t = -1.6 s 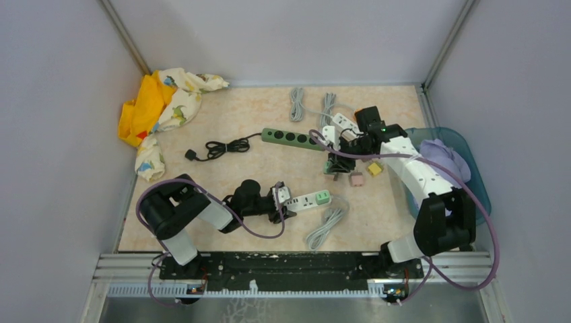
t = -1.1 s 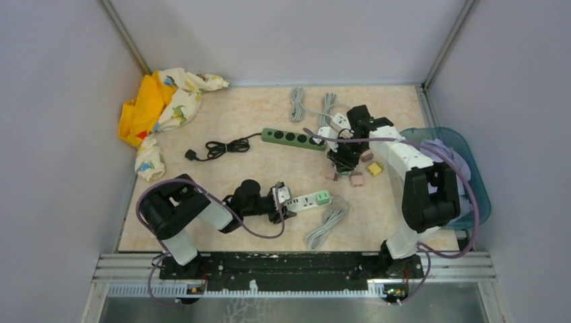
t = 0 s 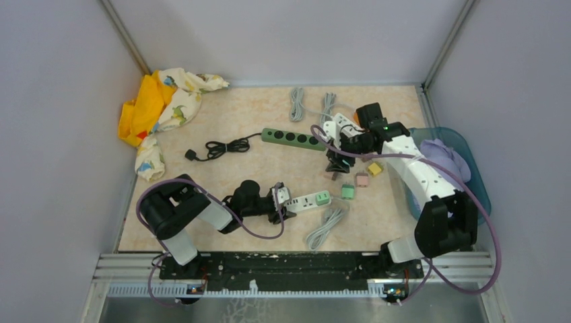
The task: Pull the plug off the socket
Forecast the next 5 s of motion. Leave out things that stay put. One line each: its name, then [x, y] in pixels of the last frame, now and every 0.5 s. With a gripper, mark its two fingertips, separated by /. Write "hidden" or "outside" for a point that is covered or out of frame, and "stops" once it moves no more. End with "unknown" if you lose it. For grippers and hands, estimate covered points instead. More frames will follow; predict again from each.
green plug adapter: [322, 197] [322, 197] [322, 197] [322, 197] [322, 197] [321, 197] [320, 197] [315, 198] [309, 200] [303, 203] [300, 204]
white power strip with grey cord: [307, 202] [307, 202] [307, 202] [307, 202] [307, 202] [307, 202] [305, 202] [301, 204] [298, 205] [294, 207] [293, 208]
robot's right gripper: [326, 169]/[327, 156] [323, 185]/[319, 168] [325, 193]/[318, 173] [321, 201]/[313, 182] [320, 204]/[311, 186] [320, 207]/[311, 190] [323, 206]/[318, 195] [318, 204]/[315, 199] [306, 211]/[303, 206] [302, 209]/[299, 203] [301, 209]/[298, 204]

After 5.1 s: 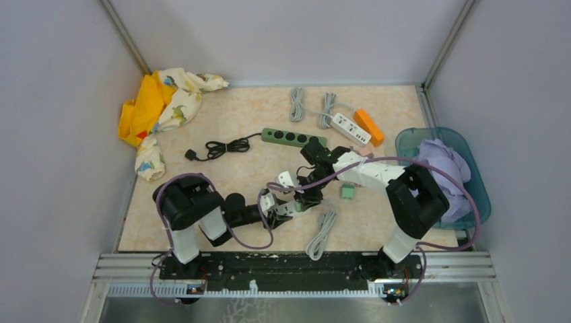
green plug adapter: [300, 204] [300, 204] [301, 203] [296, 204] [301, 192] [307, 186] [310, 183] hidden hidden [344, 173] [344, 172]
white power strip with grey cord: [293, 208] [293, 208] [293, 208] [293, 208] [294, 207] [294, 206] [294, 206] [294, 206] [294, 206] [291, 203] [273, 194]
robot's left gripper: [289, 205]/[293, 217] [288, 205]/[293, 217] [289, 204]/[293, 217] [289, 204]/[293, 216] [289, 204]/[293, 216] [289, 204]/[293, 217] [288, 205]/[292, 217] [288, 205]/[292, 217] [288, 205]/[292, 217] [286, 204]/[291, 215] [270, 192]/[279, 200]
robot's right gripper: [300, 209]/[298, 204] [302, 208]/[299, 202] [300, 207]/[298, 201] [299, 208]/[296, 202] [299, 198]/[298, 192] [302, 200]/[300, 194] [322, 173]/[323, 167] [341, 170]/[342, 164] [344, 175]/[347, 163] [333, 165]/[336, 153] [322, 156]/[325, 143]

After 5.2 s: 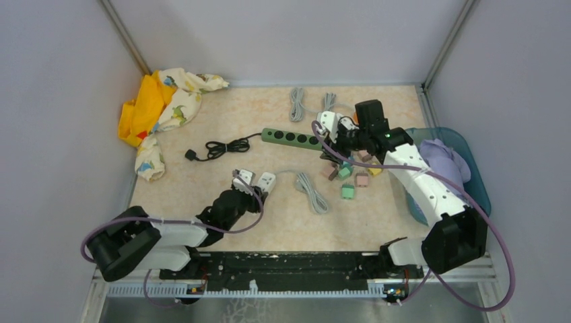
white power strip with grey cord: [261, 189] [236, 184] stops
robot's left gripper: [255, 187]/[267, 191] [229, 186]/[242, 183] [218, 191]/[240, 181] [225, 172]/[249, 168] [236, 141]/[258, 151] [242, 127]/[260, 141] [242, 127]/[260, 143] [246, 130]/[265, 145] [244, 129]/[265, 144] [242, 130]/[264, 144] [237, 129]/[260, 142]
robot's right gripper: [321, 156]/[324, 142] [320, 156]/[323, 143] [321, 156]/[325, 142] [324, 152]/[328, 138] [325, 146]/[336, 121] [337, 118]/[359, 97] [346, 110]/[373, 97] [348, 108]/[376, 96] stops

